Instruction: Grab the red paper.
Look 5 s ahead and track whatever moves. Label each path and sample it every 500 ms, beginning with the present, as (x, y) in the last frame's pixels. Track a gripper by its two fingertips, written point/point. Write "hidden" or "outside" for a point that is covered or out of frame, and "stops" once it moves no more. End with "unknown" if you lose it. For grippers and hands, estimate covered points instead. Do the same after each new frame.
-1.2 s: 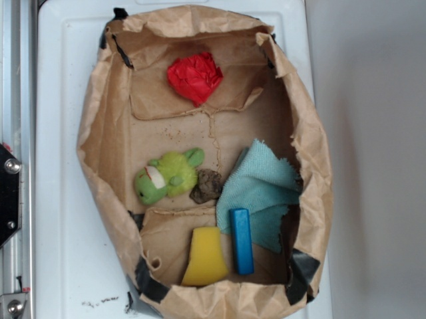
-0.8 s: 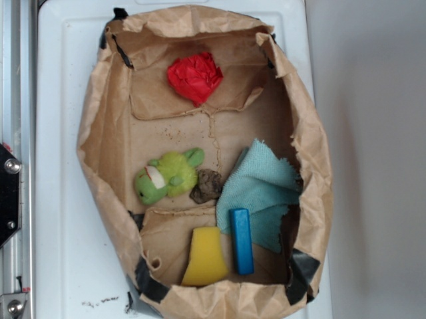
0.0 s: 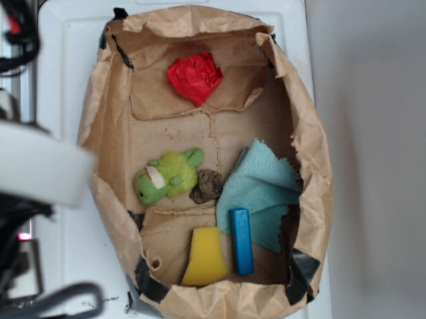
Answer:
robot's right gripper: (39, 141)/(45, 247) (123, 121)/(145, 217) (139, 87)/(203, 144) (130, 82)/(199, 130) (145, 86)/(214, 128) (188, 86)/(254, 113) (169, 87)/(229, 109) (158, 93)/(218, 112) (140, 73)/(201, 94) (141, 72)/(202, 93) (180, 73)/(237, 88)

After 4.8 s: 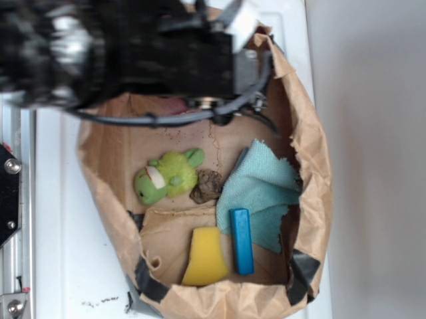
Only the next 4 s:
crumpled red paper: hidden (194, 79) hidden hidden hidden (186, 103) (196, 108) (208, 115) (220, 122)
robot's right gripper: (168, 74)/(226, 90) (183, 72)/(240, 86) (188, 66)/(243, 76) (197, 68)/(244, 74) (188, 72)/(231, 86) (175, 81)/(220, 107) (165, 99)/(203, 145) (165, 124)/(188, 185) (220, 118)/(241, 178)

